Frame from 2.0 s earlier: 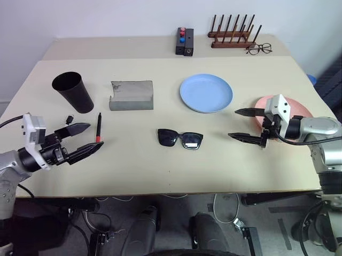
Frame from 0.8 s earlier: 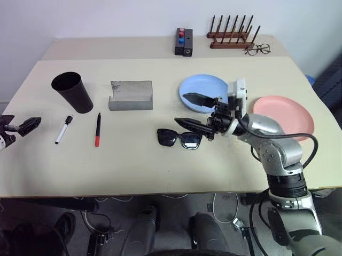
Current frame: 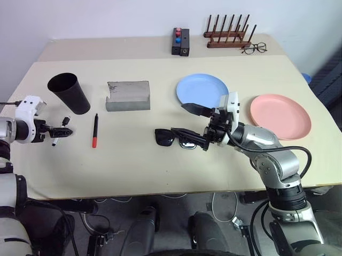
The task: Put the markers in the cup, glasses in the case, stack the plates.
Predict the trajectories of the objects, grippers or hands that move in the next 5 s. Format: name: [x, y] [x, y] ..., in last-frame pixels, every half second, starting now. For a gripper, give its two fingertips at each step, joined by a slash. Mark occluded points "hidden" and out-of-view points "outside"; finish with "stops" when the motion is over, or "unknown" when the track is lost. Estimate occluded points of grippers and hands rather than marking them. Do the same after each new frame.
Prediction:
white marker with black cap: [61, 131] [63, 134] [58, 146] [53, 157] [55, 158] [64, 148] [73, 118] [60, 82] [57, 62] hidden hidden
left gripper: [56, 130]/[73, 132] [60, 137]/[63, 139] [55, 144]/[64, 148] [51, 151]/[65, 157] [60, 146]/[70, 151] [75, 135]/[77, 137] [78, 104]/[81, 106] [57, 66]/[60, 68] [49, 45]/[52, 47] [46, 55]/[72, 58] [97, 81]/[120, 84]
right gripper: [181, 105]/[170, 129] [182, 106]/[171, 129] [179, 106]/[168, 130] [176, 107]/[166, 131] [175, 107]/[165, 131] [176, 107]/[165, 131] [178, 104]/[167, 129] [181, 98]/[169, 121] [183, 92]/[171, 115] [183, 94]/[171, 117] [184, 97]/[172, 120]

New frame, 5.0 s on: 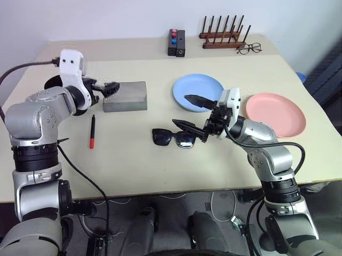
black marker with red cap: [92, 132] [95, 131] [95, 132] [91, 142] [73, 161] [67, 163] [64, 162] [96, 114] [41, 36] [49, 51] [66, 81]
pink plate: [276, 115] [278, 116] [279, 116] [280, 117] stops
left gripper: [97, 81]/[120, 84] [91, 109]/[106, 112] [94, 128]/[106, 130] [92, 142]/[94, 144] [72, 159]/[77, 161] [64, 148]/[80, 153] [66, 156]/[68, 158] [95, 113]/[97, 115] [39, 32]/[43, 34] [49, 50]/[53, 52] [53, 61]/[67, 63]
right gripper: [184, 97]/[172, 120] [190, 100]/[180, 122] [193, 99]/[182, 121] [194, 98]/[181, 121] [191, 99]/[180, 122] [187, 101]/[176, 124] [189, 103]/[177, 126] [188, 100]/[177, 123] [184, 93]/[174, 115] stops

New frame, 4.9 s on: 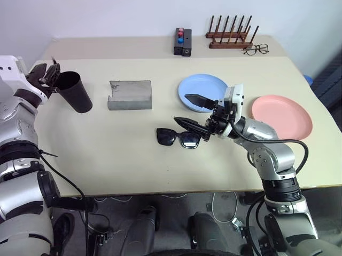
black marker with red cap: [66, 81] hidden hidden [76, 87] stops
gray glasses case: [130, 95] [130, 95] [128, 95] [124, 99] [129, 101] [125, 114] [121, 123] [125, 125] stops
left gripper: [46, 63]/[59, 63] [81, 50]/[101, 60] [127, 92]/[140, 105] [132, 106]/[136, 111] [134, 111]/[136, 114] [127, 126]/[129, 130] [121, 134]/[123, 139] [129, 128]/[125, 149] [137, 105]/[137, 125] [175, 119]/[172, 139] [175, 132]/[172, 145]
right gripper: [184, 95]/[174, 118] [185, 95]/[174, 118] [186, 96]/[174, 117] [187, 97]/[175, 119] [187, 98]/[174, 120] [186, 98]/[174, 120] [188, 98]/[175, 120] [189, 98]/[176, 120] [187, 100]/[175, 122] [205, 106]/[194, 127] [212, 107]/[199, 127]

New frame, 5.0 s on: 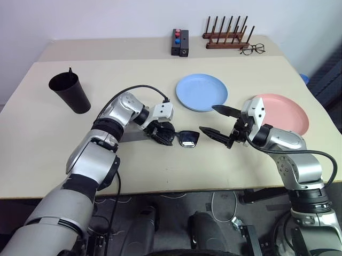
gray glasses case: [126, 125] [129, 125] [128, 125] [126, 125] [126, 125] [126, 126] [126, 128] [125, 132] [125, 135] stops
black sunglasses: [177, 138] [179, 137] [179, 113] [141, 99] [124, 116] [126, 123] [126, 127] [124, 130] [123, 132] stops
left gripper: [175, 132]/[172, 145] [178, 132]/[177, 138] [178, 109]/[179, 113] [139, 97]/[140, 100] [123, 114]/[123, 117] [127, 123]/[127, 126] [129, 124]/[128, 130] [128, 119]/[128, 130] [127, 114]/[129, 129] [125, 108]/[125, 120] [121, 102]/[120, 106]
right gripper: [212, 107]/[199, 127] [209, 106]/[196, 126] [206, 105]/[193, 126] [205, 105]/[192, 126] [201, 105]/[190, 126] [202, 107]/[190, 128] stops

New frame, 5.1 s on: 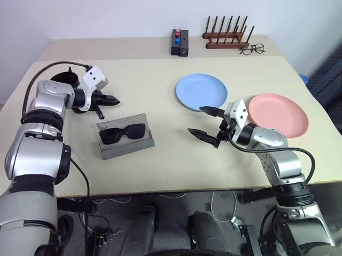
gray glasses case: [126, 137] [126, 138] [126, 142] [126, 148] [125, 148] [125, 149] [125, 148] [125, 149] [128, 148] stops
pink plate: [278, 116] [278, 116] [277, 115] [277, 115] [278, 116] [277, 115] [273, 108] [247, 97] [200, 91] [206, 92] [207, 92]
left gripper: [120, 101]/[119, 103] [123, 116]/[124, 119] [127, 125]/[128, 128] [130, 135]/[130, 138] [146, 91]/[148, 100] [159, 97]/[162, 116] [152, 93]/[159, 113] [140, 85]/[154, 104] [135, 90]/[152, 105] [144, 102]/[158, 120] [159, 120]/[166, 143]
right gripper: [199, 108]/[188, 129] [199, 108]/[188, 129] [199, 108]/[188, 129] [199, 108]/[188, 129] [220, 99]/[205, 117] [259, 112]/[242, 119] [250, 109]/[243, 114] [232, 96]/[227, 99] [194, 87]/[188, 94] [221, 91]/[205, 104] [254, 122]/[240, 134]

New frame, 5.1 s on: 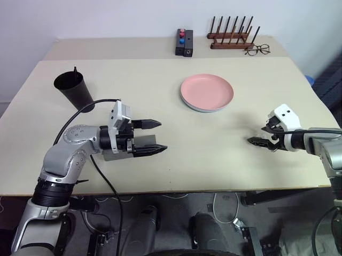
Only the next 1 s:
crumpled white tissue: [262, 139] [259, 134] [210, 90]
left gripper: [162, 124]/[168, 147] [160, 125]/[168, 148] [142, 93]/[159, 110]
right gripper: [261, 129]/[247, 140] [255, 127]/[252, 129] [214, 74]/[207, 77]

